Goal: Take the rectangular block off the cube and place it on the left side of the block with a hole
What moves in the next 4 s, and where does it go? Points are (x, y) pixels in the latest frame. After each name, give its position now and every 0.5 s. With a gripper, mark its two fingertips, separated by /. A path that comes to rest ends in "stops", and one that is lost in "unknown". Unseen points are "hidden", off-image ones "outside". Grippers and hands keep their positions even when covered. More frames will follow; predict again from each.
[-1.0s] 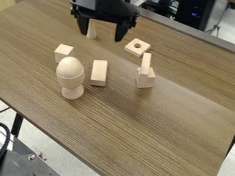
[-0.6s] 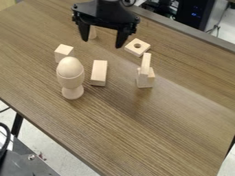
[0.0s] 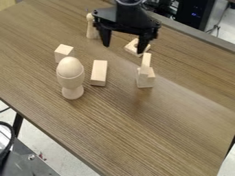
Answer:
rectangular wooden block: (145, 65) (145, 65) (145, 65) (147, 68) (142, 64) (123, 48) (118, 48) (116, 49) (112, 41)
black robot gripper: (106, 47)/(139, 54) (128, 53)/(160, 59) (137, 62)/(167, 68) (140, 71)/(161, 76) (136, 66)/(148, 69) (117, 49)/(129, 50) (112, 49)/(124, 48) (110, 50)/(121, 49) (106, 42)/(117, 40)

